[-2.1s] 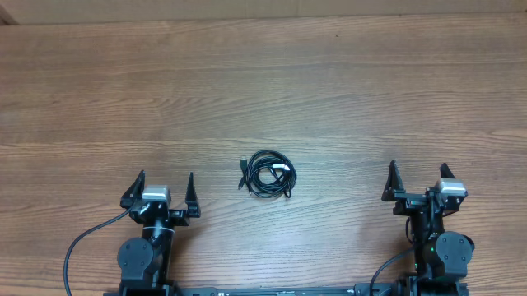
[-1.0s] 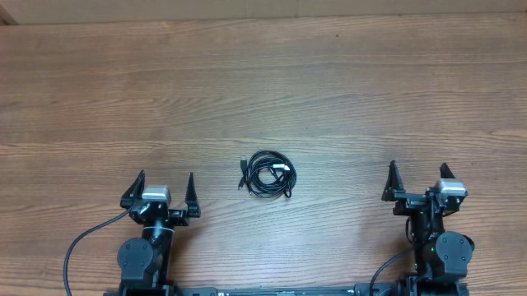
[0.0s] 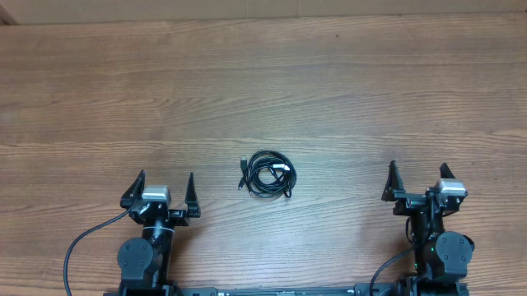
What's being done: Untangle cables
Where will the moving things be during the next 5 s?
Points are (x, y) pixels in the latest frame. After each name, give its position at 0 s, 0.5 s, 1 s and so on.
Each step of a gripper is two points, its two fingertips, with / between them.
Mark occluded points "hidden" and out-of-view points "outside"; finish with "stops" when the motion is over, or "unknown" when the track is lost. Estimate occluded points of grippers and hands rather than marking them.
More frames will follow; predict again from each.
robot's left gripper: (145, 173)/(190, 175) (145, 173)/(190, 175) (145, 173)/(190, 175) (145, 173)/(190, 175) (145, 173)/(190, 175) (145, 173)/(190, 175) (145, 173)/(190, 175) (145, 173)/(190, 175) (145, 173)/(190, 175) (134, 167)/(182, 167) outside/(51, 171)
robot's right gripper: (394, 163)/(439, 164) (394, 163)/(439, 164) (394, 163)/(439, 164) (394, 163)/(440, 164) (395, 162)/(441, 164) (432, 153)/(488, 157) (500, 27)/outside outside outside outside outside

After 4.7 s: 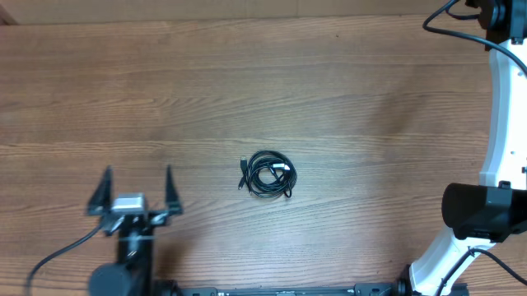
tangled black cables: (269, 173) (269, 173) (269, 173) (269, 173) (269, 173) (269, 173) (269, 173) (269, 173) (269, 173) (274, 163) (279, 143)
robot's left gripper: (112, 167)/(167, 166) outside outside (137, 21)/(188, 51) (193, 32)/(227, 61) (177, 29)/(217, 46) (174, 29)/(214, 45) (172, 29)/(213, 44) (170, 29)/(211, 44) (169, 29)/(211, 44) (176, 29)/(217, 44)
robot's right gripper: outside outside (363, 15)/(404, 25) (370, 31)/(414, 41) (346, 59)/(384, 71) (290, 133)/(331, 130) (285, 183)/(323, 176) (280, 184)/(306, 180) (279, 189)/(302, 186) (292, 190)/(292, 190) (291, 109)/(291, 109)

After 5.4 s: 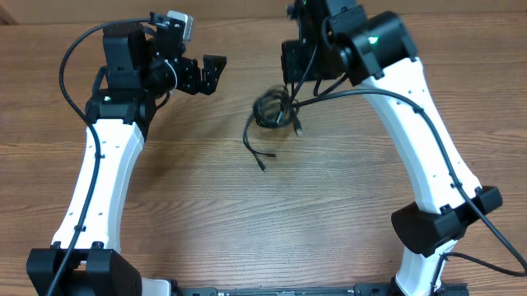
tangled black cables: (273, 115) (279, 90) (292, 92) (283, 98) (283, 102) (297, 98) (311, 94) (318, 93) (313, 97) stops
robot's left gripper: (187, 49)/(224, 61) (197, 62)/(232, 64) (263, 87)/(283, 93) (241, 60)/(260, 67) (243, 70)/(261, 75) (241, 71)/(258, 72) (234, 72)/(265, 84) (264, 77)/(293, 91) (268, 79)/(297, 93) (272, 81)/(300, 95) (280, 102)/(304, 124)
robot's right gripper: (287, 64)/(287, 64) (300, 30)/(300, 30) (298, 31)/(298, 31) (297, 37)/(297, 37) (295, 38)/(295, 38) (312, 31)/(312, 31) (344, 19)/(344, 19) (339, 24)/(339, 24) stops

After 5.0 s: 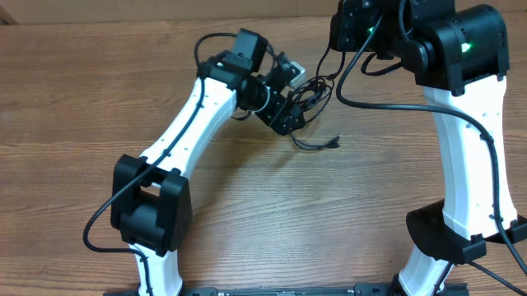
tangled black cables: (313, 99) (313, 95) (314, 94) (319, 106) (320, 105) (321, 104) (321, 103) (321, 103) (322, 102) stops
robot's left gripper: (280, 102)/(304, 124) (292, 112)/(299, 119) (306, 77)/(307, 78) (282, 56)/(307, 74) (283, 91)/(307, 113) (304, 97)/(325, 123) (318, 96)/(335, 115) (326, 104)/(326, 105) (284, 83)/(284, 83) (267, 84)/(296, 96) (283, 96)/(314, 117)
robot's right gripper: (337, 25)/(337, 25) (338, 33)/(338, 33) (341, 33)/(341, 33) (355, 27)/(355, 27) (370, 20)/(370, 20) (351, 17)/(351, 17) (348, 16)/(348, 16) (348, 16)/(348, 16) (357, 18)/(357, 18) (359, 12)/(359, 12) (372, 10)/(373, 10)

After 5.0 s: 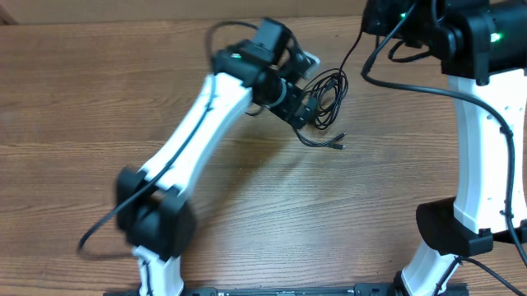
tangled black cables: (325, 101) (326, 101) (327, 100) (326, 100) (321, 99) (313, 89) (295, 72) (279, 72) (273, 105) (259, 119) (258, 103)
robot's left gripper: (283, 96)/(314, 117) (302, 112)/(334, 132) (320, 103)/(350, 124) (334, 110)/(337, 112) (336, 108)/(336, 108) (322, 77)/(322, 77) (300, 51)/(300, 51) (287, 67)/(288, 67) (270, 130)/(270, 130) (259, 130)/(259, 130) (255, 119)/(255, 119)
robot's right gripper: (372, 10)/(373, 10) (378, 9)/(378, 9) (372, 13)/(372, 13) (371, 9)/(371, 9) (378, 5)/(382, 5) outside/(410, 1) outside outside outside outside (333, 26)/(378, 35)

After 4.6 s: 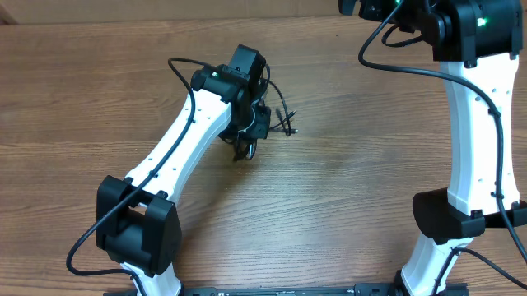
tangled black cables: (257, 122) (259, 99) (251, 92) (258, 94) (260, 90) (260, 72) (259, 53) (259, 35) (254, 51) (346, 87) (337, 80)
robot's left gripper: (256, 135)/(256, 135) (256, 108)/(256, 108) (250, 96)/(250, 96) (262, 99)/(262, 99) (271, 93)/(271, 93) (266, 104)/(266, 104) (280, 74)/(281, 74) (230, 14)/(231, 14) (204, 9)/(205, 9) (165, 4)/(189, 5) (153, 5)/(203, 5)
robot's right gripper: outside (328, 35)/(372, 44) (298, 67)/(330, 62) (268, 95)/(292, 78) (276, 84)/(280, 81) (284, 53)/(284, 53) (334, 29)/(334, 29) (377, 22)/(377, 22) (381, 23)/(381, 23) (405, 21)/(405, 21) (389, 0)/(389, 0)

